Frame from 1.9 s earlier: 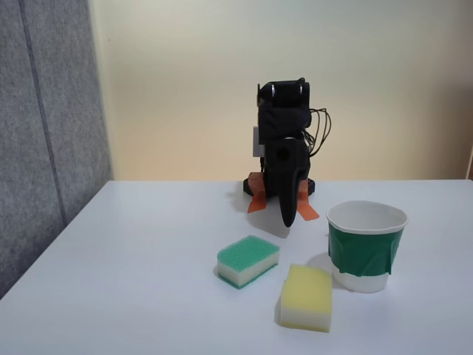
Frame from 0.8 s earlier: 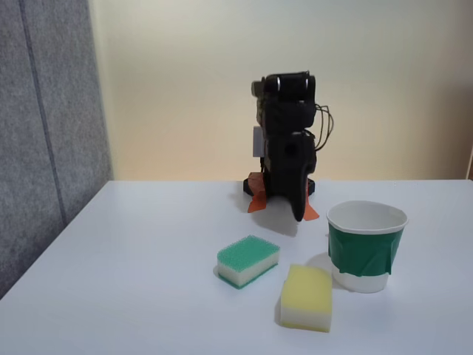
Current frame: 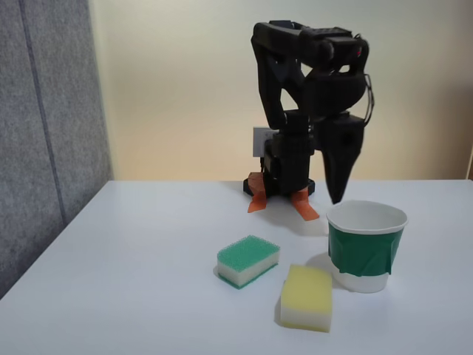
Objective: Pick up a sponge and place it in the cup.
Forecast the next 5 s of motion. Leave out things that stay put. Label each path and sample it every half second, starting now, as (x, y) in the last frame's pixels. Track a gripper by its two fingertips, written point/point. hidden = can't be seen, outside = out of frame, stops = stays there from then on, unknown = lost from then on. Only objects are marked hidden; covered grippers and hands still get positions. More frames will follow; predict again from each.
red and white sponge: hidden hidden hidden hidden hidden (346, 223) (349, 211) (361, 172) (357, 167) (361, 175) (369, 200)
black robot gripper: (336, 203)/(334, 201) (367, 202)/(362, 199) (371, 203)/(349, 196) (370, 209)/(343, 200) (365, 218)/(342, 209) (360, 227)/(340, 218) (357, 217)/(344, 208) (366, 181)/(357, 171) (362, 177)/(353, 166) (365, 186)/(356, 173) (376, 204)/(358, 187)

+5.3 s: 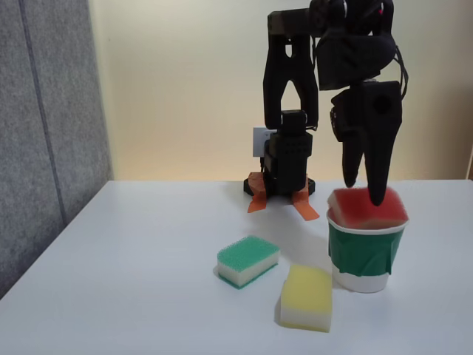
black robot gripper: (377, 205)/(350, 186) (359, 172)/(348, 162) (333, 175)/(330, 170) (310, 195)/(308, 191) (299, 214)/(298, 209) (289, 224)/(288, 220) stops

